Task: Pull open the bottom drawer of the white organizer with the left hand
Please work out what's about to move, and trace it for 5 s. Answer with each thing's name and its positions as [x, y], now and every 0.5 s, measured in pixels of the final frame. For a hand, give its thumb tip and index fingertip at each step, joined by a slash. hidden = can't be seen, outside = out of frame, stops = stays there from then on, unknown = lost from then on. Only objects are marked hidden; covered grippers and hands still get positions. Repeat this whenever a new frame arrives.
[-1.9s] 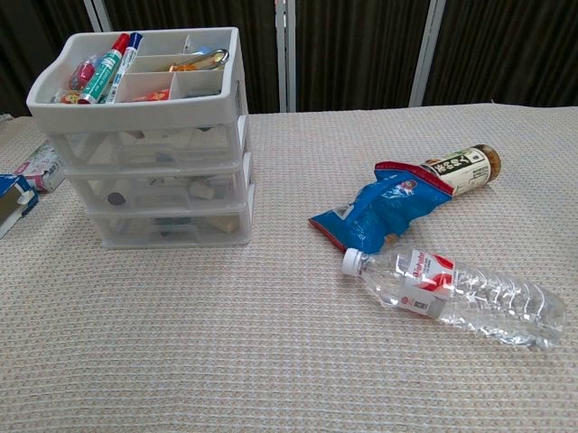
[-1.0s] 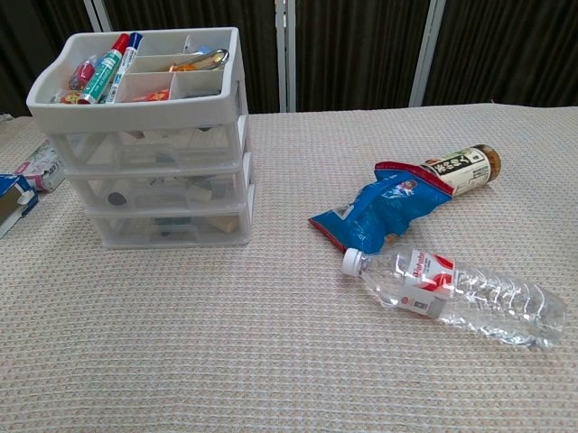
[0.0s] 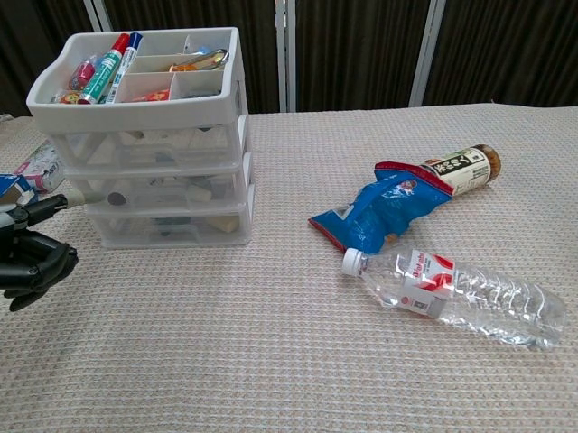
clear plastic drawer: [163, 180] [163, 180] [163, 180] [163, 180] [165, 179] [166, 183] [160, 196] [158, 200] [158, 200] [158, 200] [154, 214]
white die: hidden hidden hidden hidden hidden hidden [150, 198] [150, 198] [150, 198] [150, 198] [146, 216]
left robot hand: [12, 309]/[105, 196] [61, 301]/[142, 199] [95, 300]/[170, 207] [111, 296]/[184, 203] [123, 297]/[191, 204] [122, 299]/[195, 209] [96, 318]/[187, 233] [66, 311]/[145, 235] [21, 267]/[95, 184] [27, 253]/[95, 189] [34, 269]/[92, 236]

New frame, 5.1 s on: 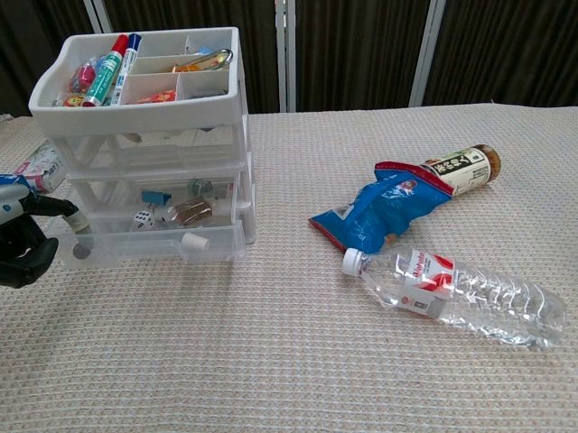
clear plastic drawer: [153, 217] [144, 232] [136, 242] stops
white die: [144, 220] [135, 240] [129, 249] [129, 249] [129, 249] [129, 249] [129, 249] [129, 249] [129, 249] [125, 240] [96, 201]
white drawer organizer: [153, 136] [148, 139] [143, 143] stops
left robot hand: [34, 273]/[91, 246] [7, 295]/[72, 270] [0, 289]/[63, 254] [17, 248]/[51, 187] [52, 222]/[72, 177] [84, 234]/[99, 206] [101, 249]/[120, 227] [112, 256]/[131, 236] [122, 258]/[138, 243] [122, 248]/[137, 235] [90, 211]/[105, 195]

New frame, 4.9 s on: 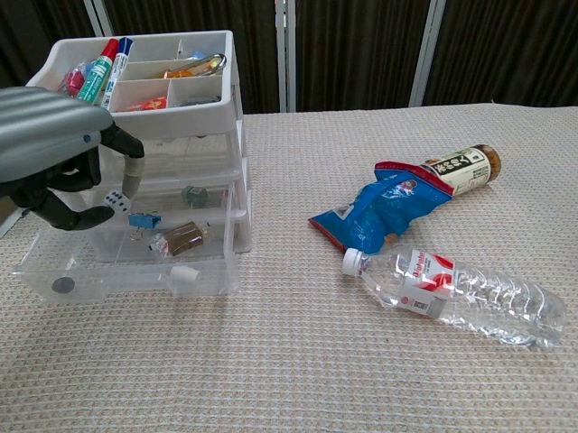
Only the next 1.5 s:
white die: [117, 202] [10, 198] [4, 235] hidden
left robot hand: [113, 212]/[127, 197] [0, 207]/[17, 188] [0, 245]/[8, 226] outside

